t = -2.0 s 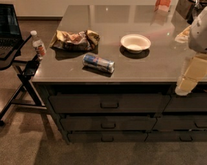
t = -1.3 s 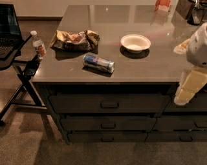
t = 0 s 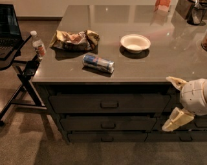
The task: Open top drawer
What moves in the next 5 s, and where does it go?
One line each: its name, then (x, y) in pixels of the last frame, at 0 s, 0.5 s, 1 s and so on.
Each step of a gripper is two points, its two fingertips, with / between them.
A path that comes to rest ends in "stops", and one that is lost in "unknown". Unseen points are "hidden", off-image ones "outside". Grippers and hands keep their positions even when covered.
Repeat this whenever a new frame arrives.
robot gripper: (166, 78)/(163, 129) (164, 80)/(160, 129) (159, 83)/(154, 130) (154, 86)/(149, 130) (149, 86)/(144, 129) (144, 87)/(139, 127) (140, 87)/(135, 125) (138, 86)/(131, 122) (136, 85)/(128, 119) (135, 85)/(127, 117) (133, 87)/(127, 112)

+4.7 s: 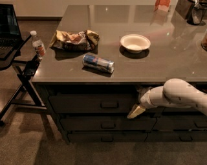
robot gripper: (136, 85)/(128, 117) (132, 88)/(126, 109) (129, 90)/(125, 105) (129, 92)/(126, 105) (129, 92)/(126, 104) (129, 92)/(126, 104) (129, 93)/(127, 102) (128, 94)/(127, 102) (131, 90)/(127, 112) (133, 86)/(126, 121) (131, 88)/(125, 116)

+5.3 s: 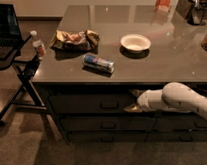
robot gripper: (129, 91)/(124, 110) (128, 93)/(126, 102) (128, 95)/(128, 100) (128, 96)/(128, 100) (127, 96)/(128, 102) (134, 88)/(129, 118) (136, 86)/(130, 122) (135, 86)/(130, 123) (136, 87)/(131, 124) (135, 89)/(131, 127) (135, 91)/(131, 123)

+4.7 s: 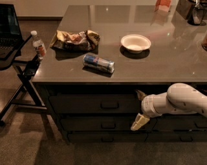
gray top drawer: (109, 102) (109, 102) (109, 103) (109, 104) (109, 106) (109, 107) (109, 107) (109, 109) (109, 110) (109, 112) (109, 114)
robot gripper: (136, 90)/(132, 129) (135, 91)/(130, 120) (134, 92)/(130, 112) (133, 94)/(131, 108) (132, 97)/(131, 109) (132, 99)/(131, 110) (131, 100)/(130, 111) (130, 102)/(130, 116) (130, 103)/(129, 115) (132, 110)/(131, 122) (132, 113)/(132, 125)

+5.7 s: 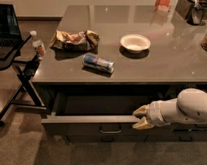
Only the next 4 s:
gray top drawer: (110, 114) (110, 114) (110, 113) (110, 116) (110, 119) (110, 121) (110, 125) (110, 124) (110, 122)
robot gripper: (133, 114)/(132, 126) (134, 113)/(133, 126) (137, 110)/(136, 124) (138, 116)/(137, 130) (139, 121)/(138, 134) (140, 125)/(140, 139) (141, 133)/(141, 148) (142, 129)/(141, 146) (142, 124)/(141, 144)

